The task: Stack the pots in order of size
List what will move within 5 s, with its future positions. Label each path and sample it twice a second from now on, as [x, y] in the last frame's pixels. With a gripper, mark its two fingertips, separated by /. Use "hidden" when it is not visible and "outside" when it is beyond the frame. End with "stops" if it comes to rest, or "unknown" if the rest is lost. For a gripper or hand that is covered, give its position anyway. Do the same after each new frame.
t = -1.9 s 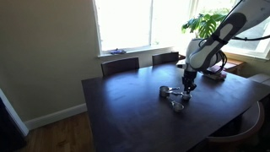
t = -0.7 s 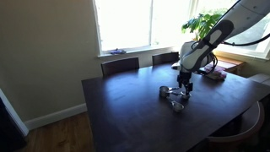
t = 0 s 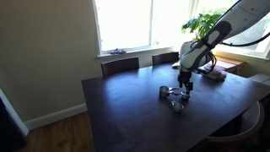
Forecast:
large metal measuring cup: [166, 92] [166, 92] [167, 92] [168, 92] [168, 92] [171, 95] stops
medium metal measuring cup: [166, 90] [166, 90] [168, 89] [169, 89] [169, 90] [172, 93] stops
small metal measuring cup: [184, 95] [184, 95] [183, 96] [184, 97] [186, 96] [188, 97] [190, 96] [190, 91] [188, 87] [186, 84] [179, 86]
gripper: [181, 88]/[188, 94] [180, 92]/[186, 97] [182, 94]/[184, 96] [184, 95]/[184, 95] [185, 95]/[185, 95] [186, 96]/[187, 96] [188, 95]/[188, 96] [187, 91]/[188, 91] [186, 84]/[186, 85] [183, 82]/[183, 82] [174, 84]/[174, 84]

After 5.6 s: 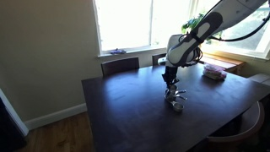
gripper: [168, 88]/[169, 88] [169, 91]/[170, 91] [170, 91]/[171, 91] [169, 90]/[172, 92] [168, 86]/[176, 90] [172, 83]/[182, 88] [180, 90]/[191, 96] [185, 101]/[198, 107] [183, 104]/[197, 111] [180, 106]/[193, 112] [177, 107]/[188, 112]

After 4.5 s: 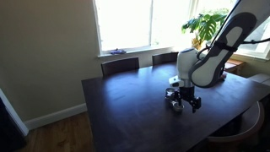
smallest metal measuring cup: [177, 106] [176, 106] [175, 106] [175, 104] [178, 107] [180, 110] [176, 108] [172, 97] [169, 85] [170, 80] [170, 80]
gripper: [180, 106]/[193, 112] [177, 107]/[189, 112] [178, 108]/[183, 110] [181, 109]/[182, 109] [184, 111]/[185, 111] [185, 114]/[187, 115] [183, 112]/[184, 113] [177, 103]/[179, 103] [174, 89]/[175, 90] [175, 82]/[176, 83] [172, 84]/[172, 84]

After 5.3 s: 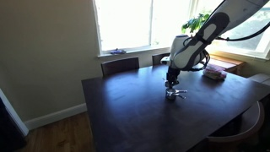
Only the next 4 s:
smallest metal measuring cup: [168, 84] [168, 87] [170, 87] [169, 90] [170, 91] stops
gripper: [170, 88]/[170, 88] [170, 90]/[170, 91] [171, 91]/[172, 92] [171, 94]/[172, 95] [170, 93]/[173, 96] [169, 89]/[175, 96] [170, 89]/[176, 96] [174, 86]/[180, 94] [179, 84]/[185, 91]

